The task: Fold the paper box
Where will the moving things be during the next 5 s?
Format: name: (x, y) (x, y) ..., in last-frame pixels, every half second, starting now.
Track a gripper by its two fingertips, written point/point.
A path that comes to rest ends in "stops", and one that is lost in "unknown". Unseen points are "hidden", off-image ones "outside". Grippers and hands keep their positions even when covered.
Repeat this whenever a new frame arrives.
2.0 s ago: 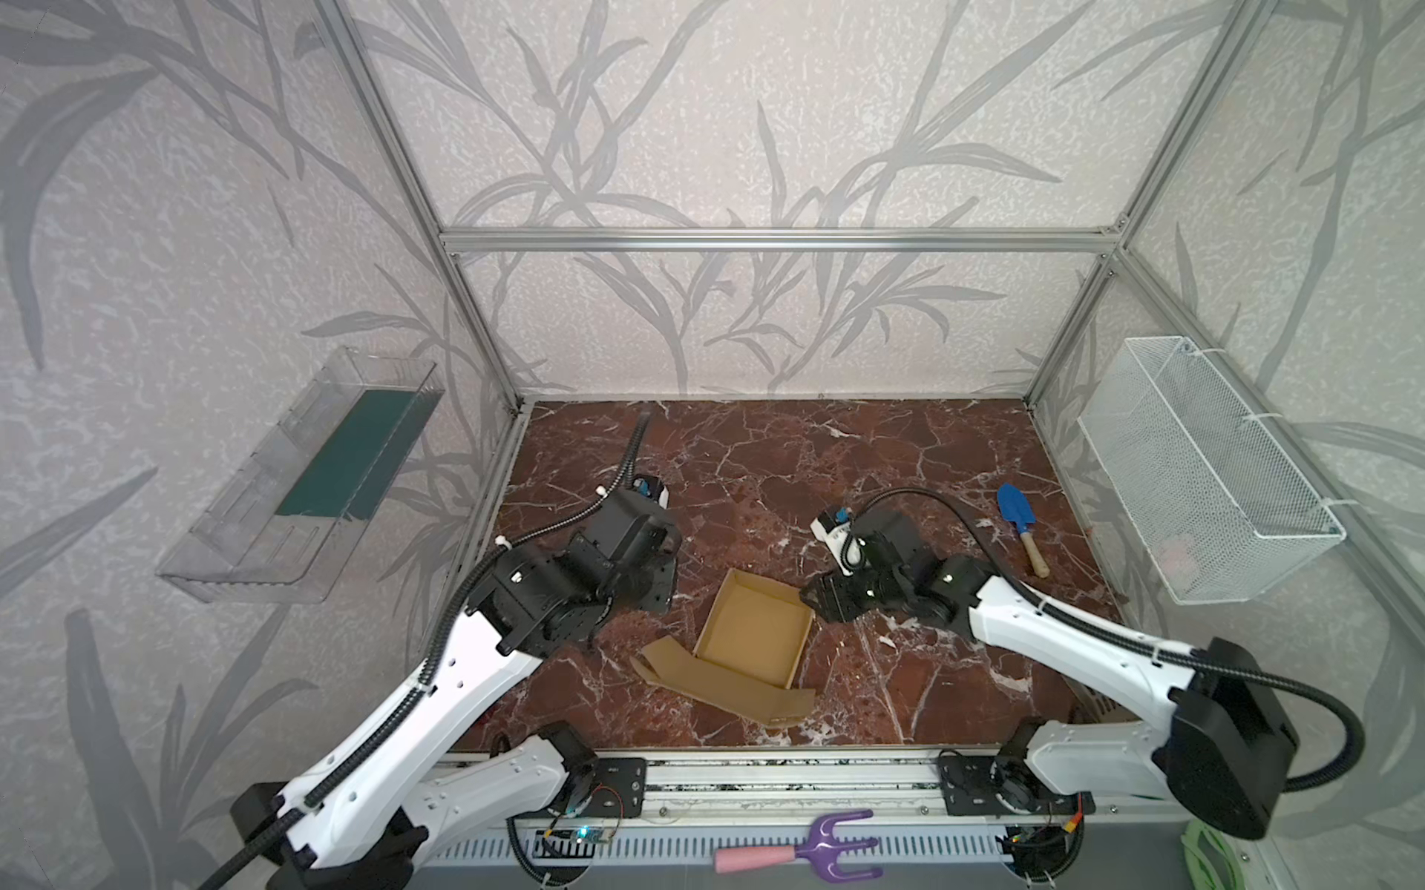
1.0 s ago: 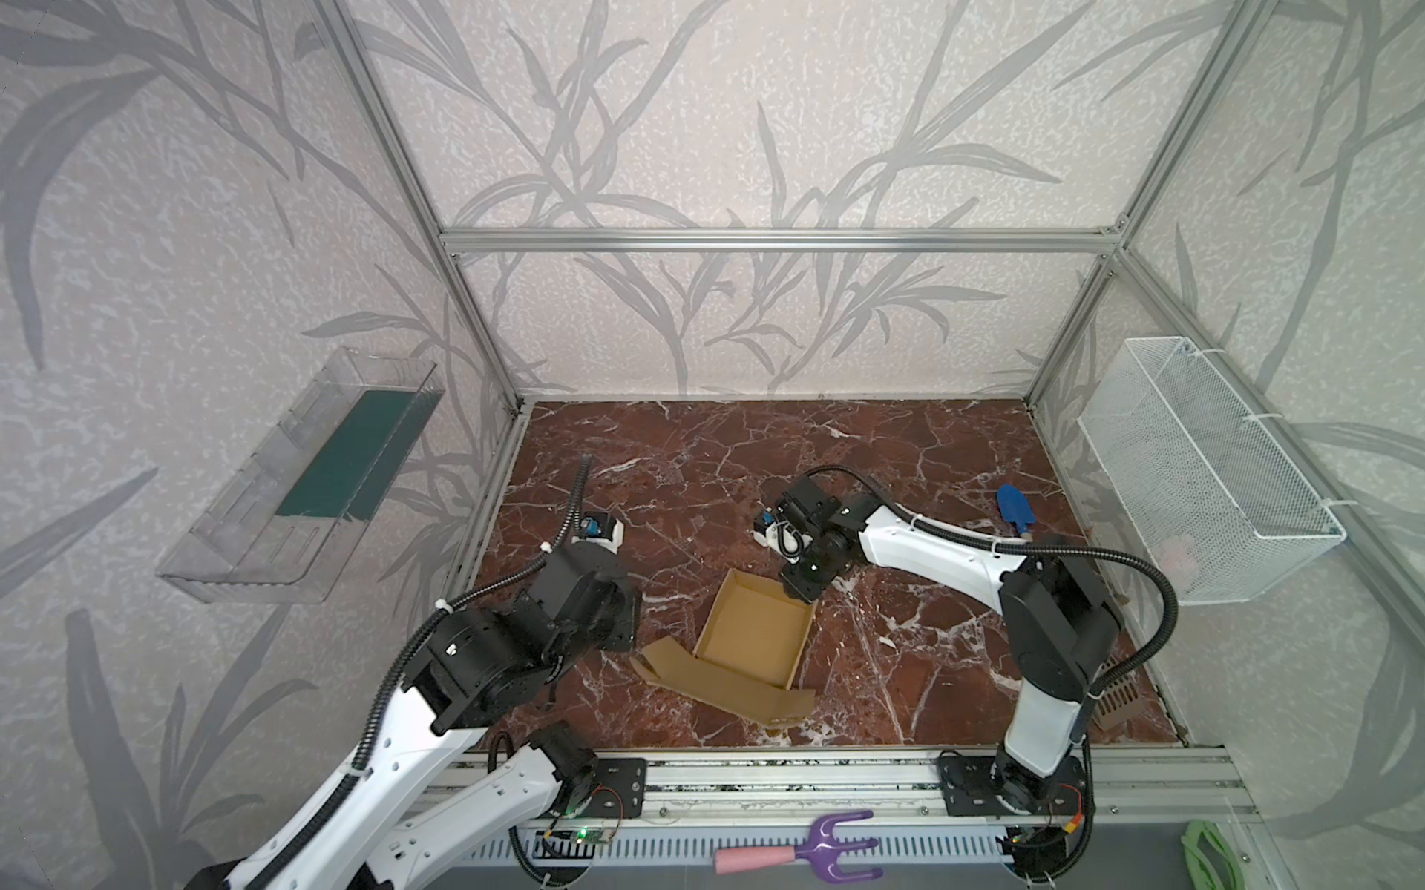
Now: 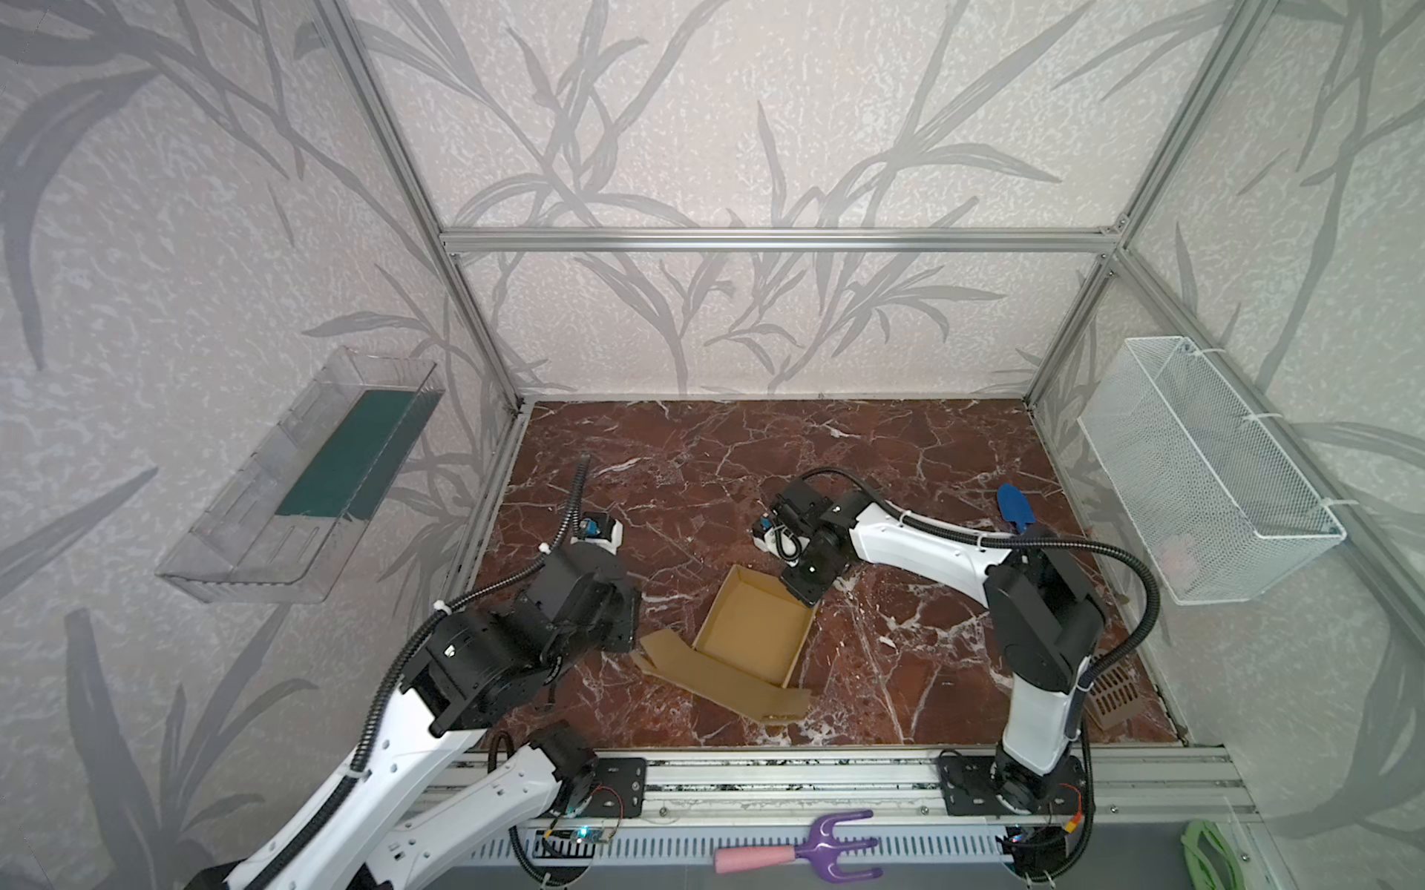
brown cardboard box: (739, 647) (747, 602) (776, 575) (758, 554) stops
robot's left gripper: (612, 595)/(641, 598) (614, 595)/(643, 598) (630, 593)/(658, 596) (640, 594)/(667, 597) (668, 609)/(694, 611) (679, 596)/(704, 598) (668, 572)/(693, 571) (675, 554)/(692, 551) (687, 556)/(695, 555) (688, 556)/(690, 556) (699, 540)/(699, 540)
robot's right gripper: (795, 594)/(798, 591) (848, 581)/(849, 580) (863, 613)/(874, 613) (793, 652)/(805, 650) (796, 593)/(819, 586) (817, 571)/(850, 558) (816, 573)/(843, 552) (817, 579)/(842, 554) (817, 581)/(841, 556) (817, 583)/(841, 558) (825, 575)/(853, 551)

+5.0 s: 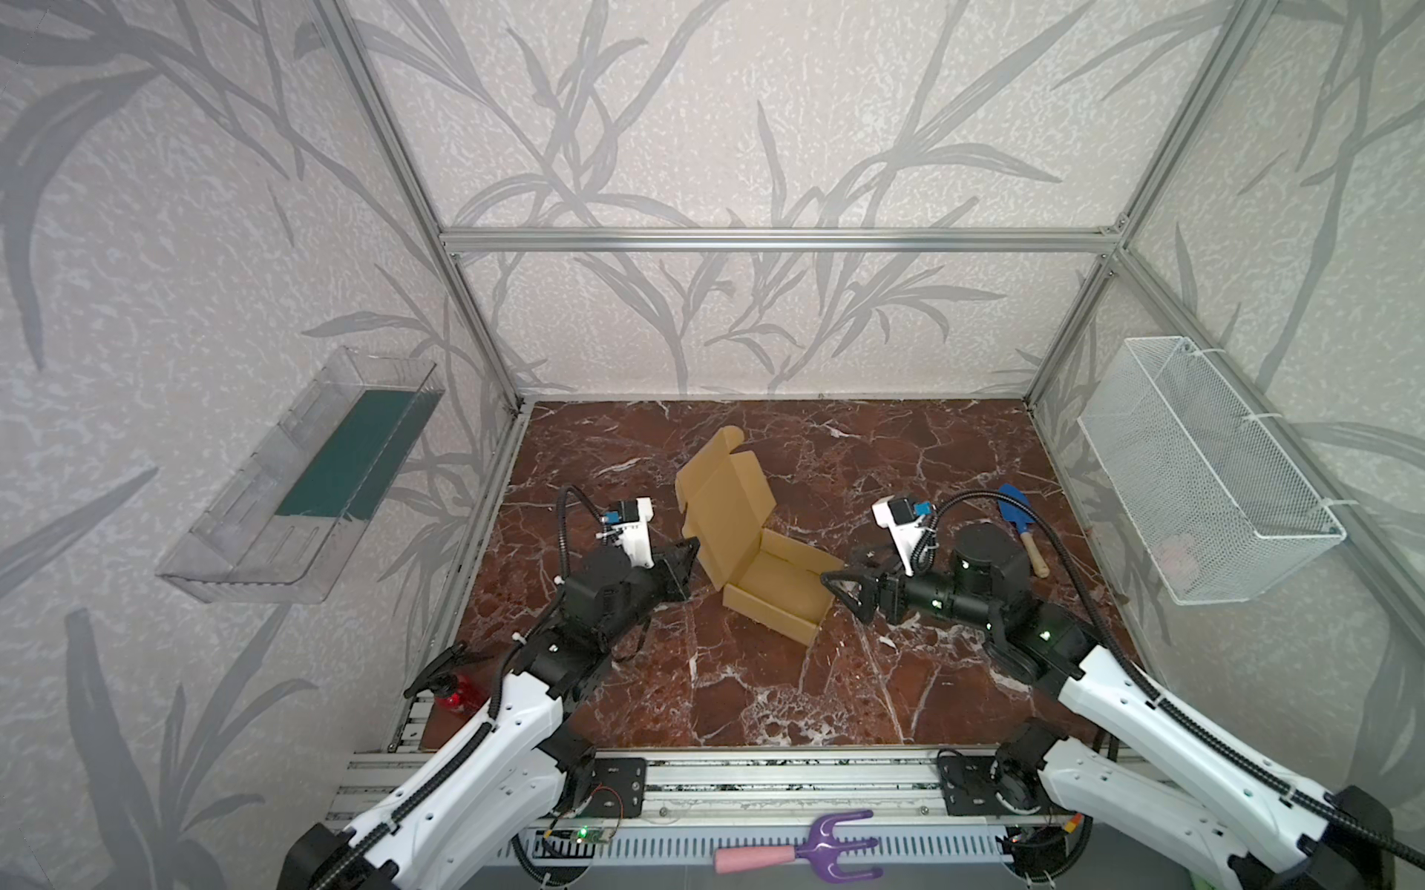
brown cardboard box: (753, 545) (768, 574) (779, 610) (796, 640) (807, 662) (808, 669) (808, 676) (806, 682) (803, 685) (790, 665) (777, 645)
robot's left gripper: (696, 542)/(697, 542) (728, 528)/(729, 528) (745, 551)/(746, 552) (752, 593)/(752, 594) (756, 608)/(756, 609) (758, 614)/(758, 615) (759, 620)/(759, 621) (758, 627)/(758, 628) (755, 635)/(755, 636) (747, 608)/(747, 609) (730, 593)/(731, 594)
robot's right gripper: (823, 577)/(850, 553) (873, 537)/(905, 524) (884, 533)/(914, 526) (865, 530)/(877, 520) (855, 545)/(854, 524) (850, 548)/(849, 533) (844, 552)/(844, 538) (838, 559)/(837, 542) (841, 562)/(840, 553) (849, 564)/(850, 561) (839, 587)/(840, 583)

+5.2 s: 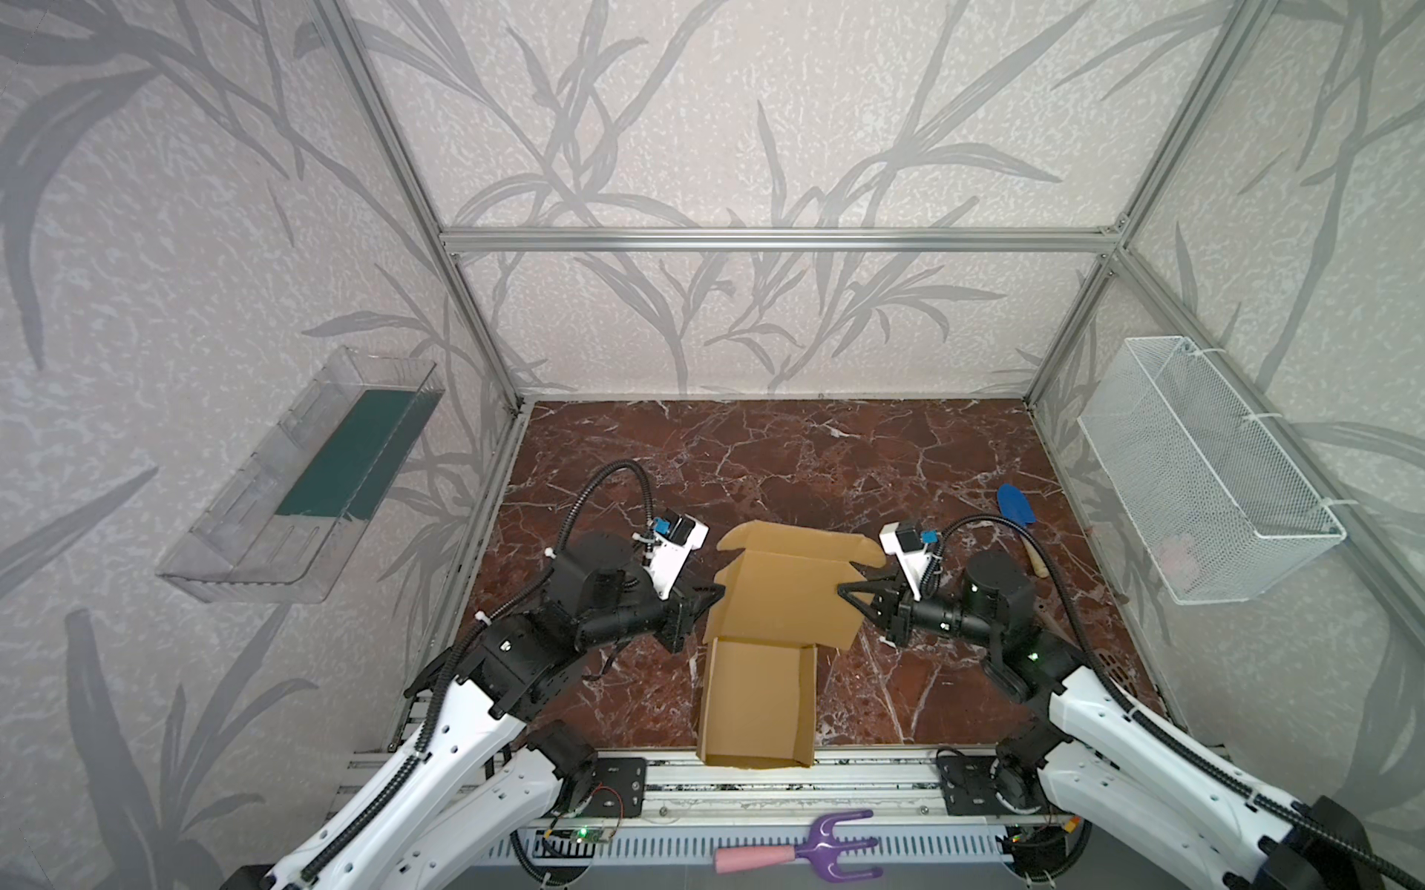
brown cardboard box: (775, 641) (765, 639) (763, 638) (760, 637) (758, 637) (763, 627) (770, 616) (769, 601) (769, 585) (768, 573) (770, 572)
robot's left gripper: (723, 591)/(724, 591) (713, 589)/(715, 590) (707, 586)/(722, 596) (711, 579)/(723, 587) (706, 574)/(712, 577) (709, 572)/(710, 573) (711, 566)/(712, 567) (711, 551)/(712, 551) (709, 542)/(710, 542) (711, 527)/(713, 527) (715, 529)/(716, 529)
robot's right gripper: (838, 592)/(840, 587) (835, 599)/(836, 598) (833, 597)/(834, 596) (830, 604)/(831, 603) (830, 606)/(830, 605) (829, 606)/(830, 605) (835, 573)/(836, 572) (837, 549)/(838, 548) (828, 530)/(829, 529) stops

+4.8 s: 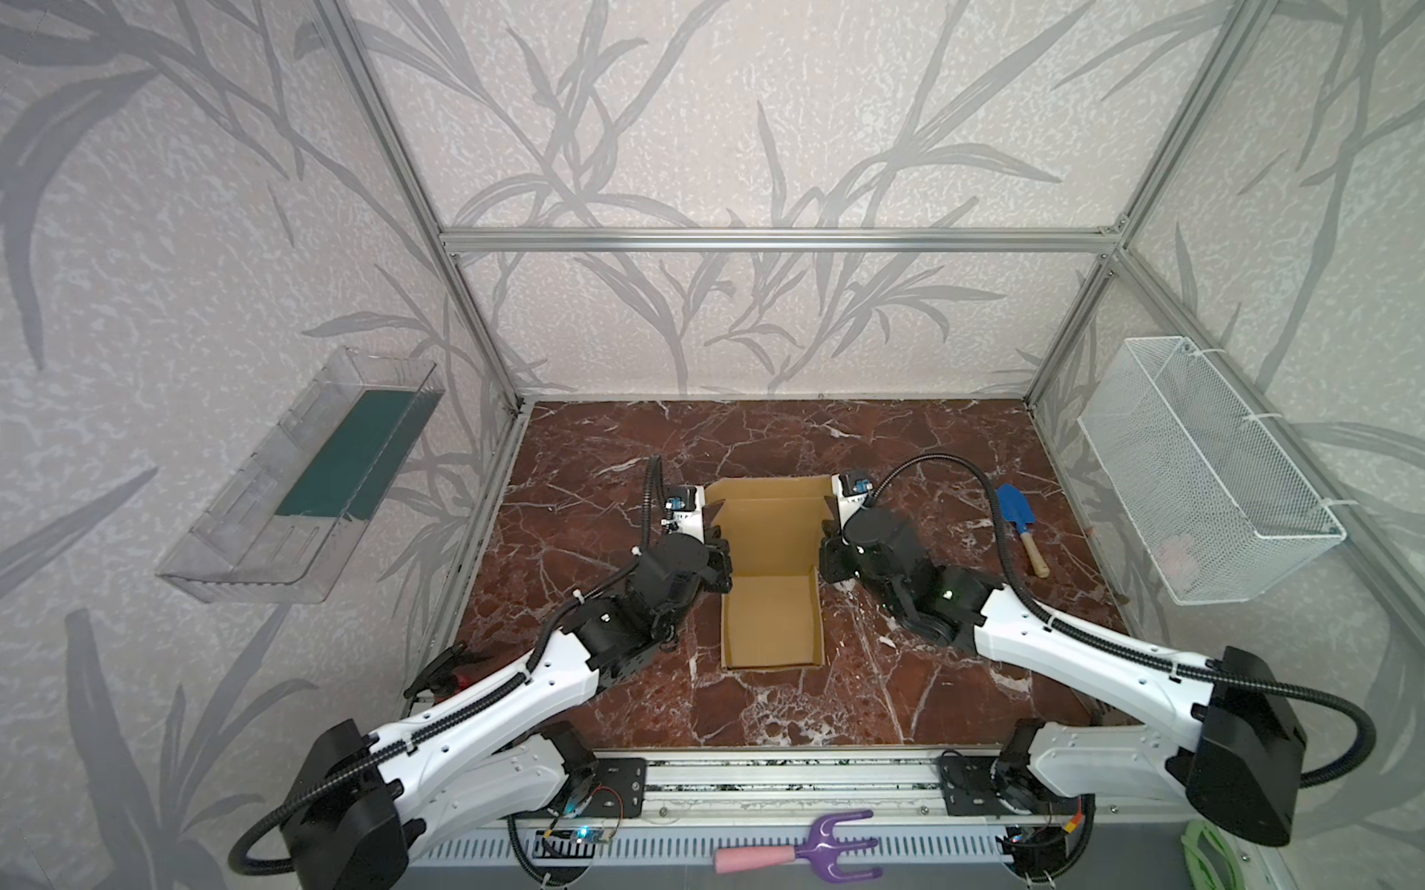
brown cardboard box: (770, 572) (770, 572) (768, 574) (766, 578) (762, 581) (757, 590) (755, 598) (755, 609) (756, 618) (755, 626) (753, 631)
robot's left gripper: (715, 529)/(716, 529) (714, 531)/(716, 531) (714, 532)/(716, 532) (716, 535)/(717, 535) (716, 538)/(717, 538) (717, 548)/(718, 548) (714, 559)/(715, 559) (716, 569)/(717, 569) (713, 579)/(714, 579) (711, 589)/(712, 589) (710, 596)/(711, 596)
robot's right gripper: (826, 522)/(828, 522) (821, 524)/(822, 524) (818, 527)/(819, 527) (812, 528)/(814, 528) (811, 534)/(813, 534) (810, 543)/(811, 543) (806, 550)/(808, 550) (807, 562)/(809, 562) (806, 575)/(808, 575) (802, 581)/(804, 581) (803, 591)/(805, 591)

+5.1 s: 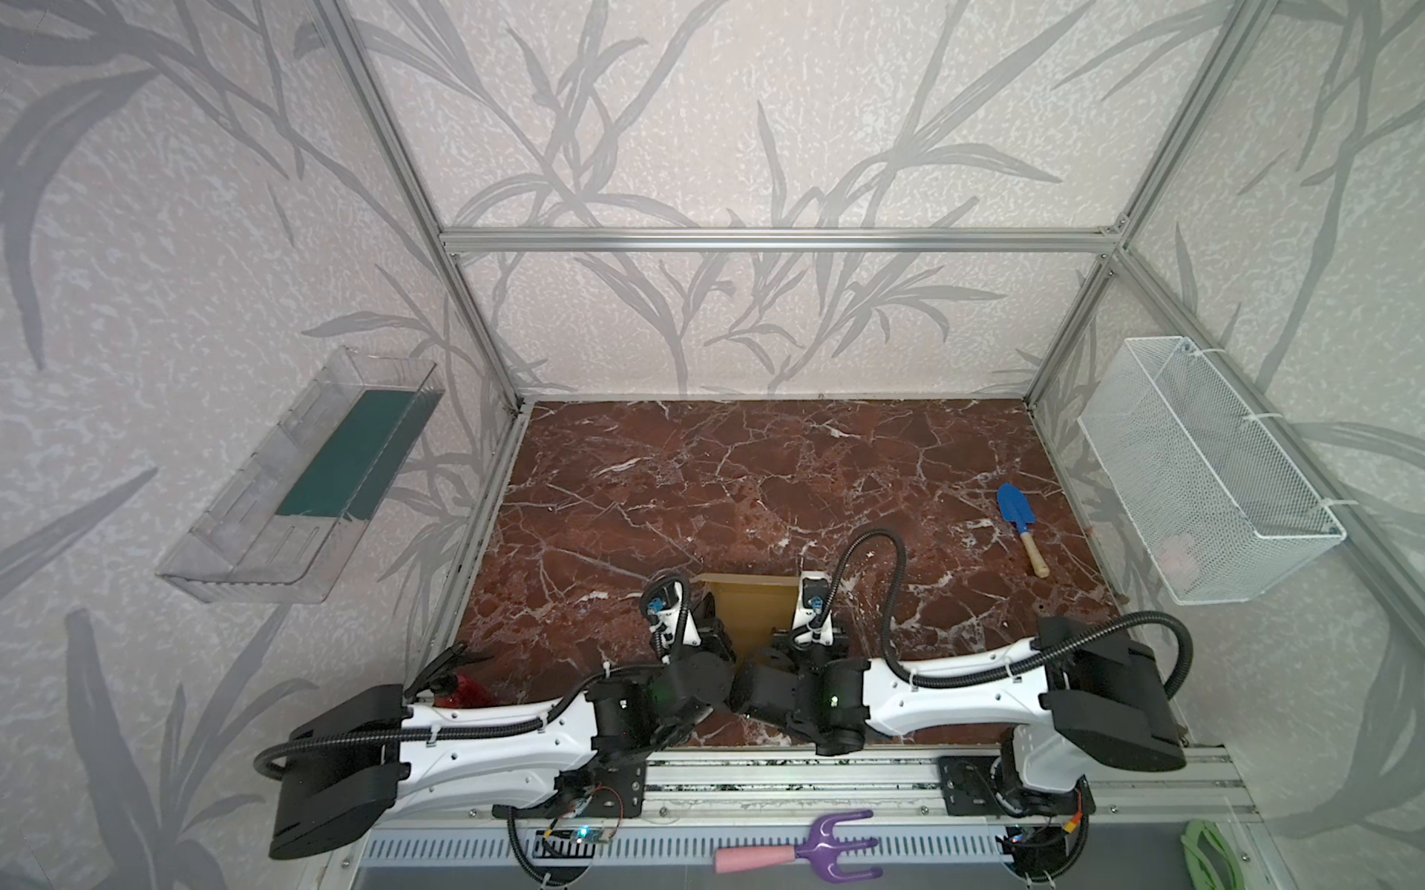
robot's left gripper: (710, 597)/(711, 597) (709, 599)/(710, 599) (708, 601)/(710, 601) (704, 604)/(710, 603) (697, 606)/(712, 604) (700, 612)/(724, 611) (691, 620)/(726, 622) (692, 618)/(732, 630) (659, 568)/(728, 600) (666, 551)/(730, 580) (675, 543)/(732, 554)
robot's right gripper: (804, 593)/(806, 593) (802, 595)/(803, 595) (801, 603)/(803, 603) (798, 613)/(805, 613) (791, 626)/(806, 625) (789, 633)/(806, 631) (774, 639)/(792, 634) (756, 641)/(777, 630) (773, 592)/(804, 575) (777, 575)/(827, 550) (768, 558)/(812, 544)

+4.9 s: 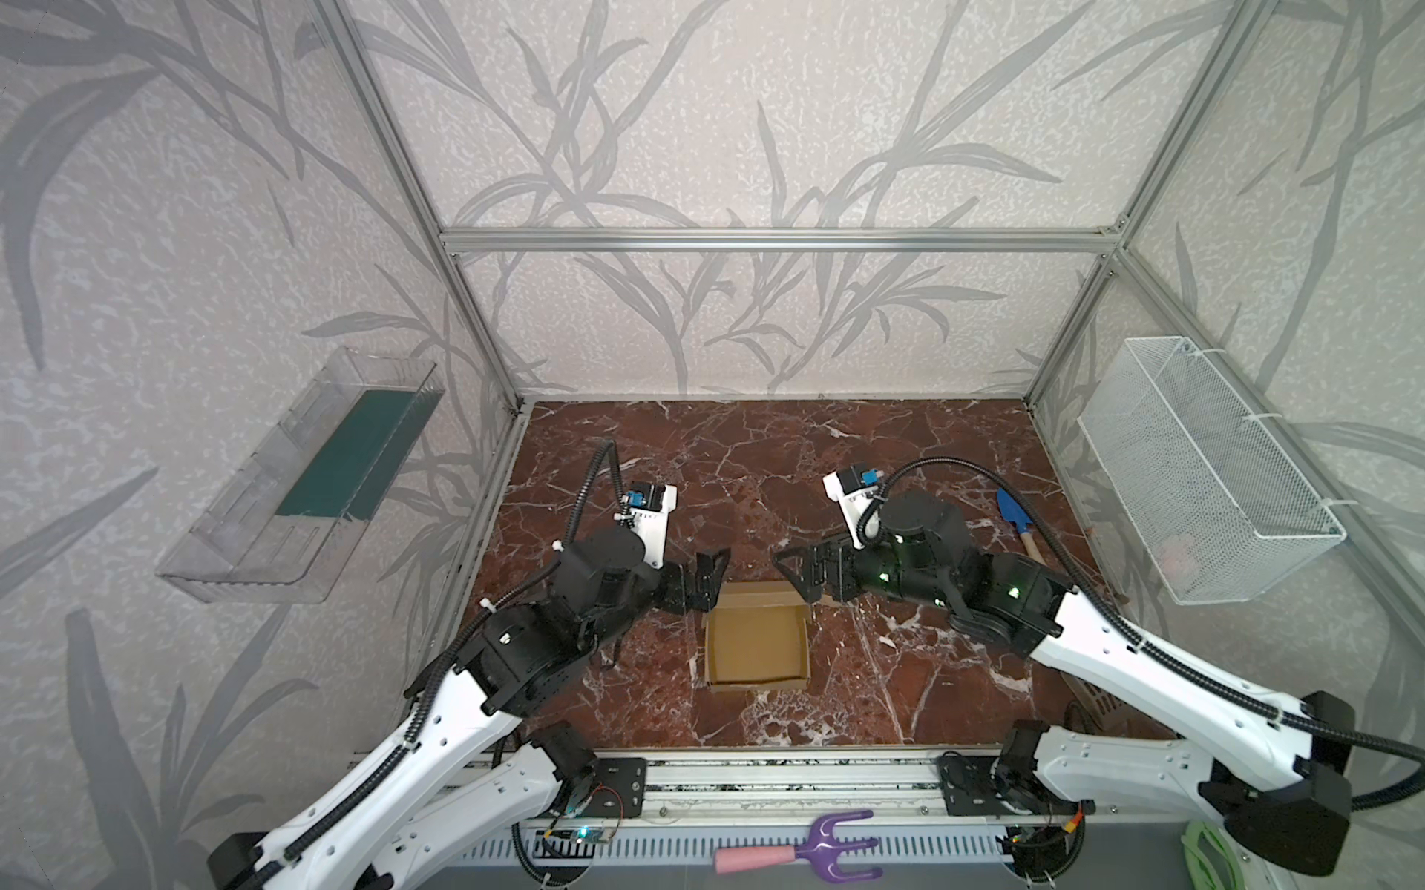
brown cardboard box: (757, 636) (757, 636) (757, 644) (757, 650) (757, 650) (758, 647) (762, 636) (774, 604) (779, 578) stops
robot's left gripper: (670, 539)/(729, 553) (692, 570)/(740, 573) (689, 614)/(732, 611) (687, 646)/(726, 634) (692, 642)/(730, 628) (701, 635)/(738, 620) (713, 630)/(750, 613) (737, 580)/(773, 562) (736, 553)/(775, 537) (701, 549)/(745, 533) (703, 587)/(745, 575)
robot's right gripper: (773, 560)/(819, 544) (747, 580)/(785, 572) (754, 612)/(790, 611) (750, 632)/(787, 636) (769, 624)/(812, 624) (771, 640)/(815, 638) (762, 640)/(804, 638) (780, 596)/(821, 601) (783, 559)/(822, 567) (801, 558)/(845, 560) (806, 611)/(850, 612)

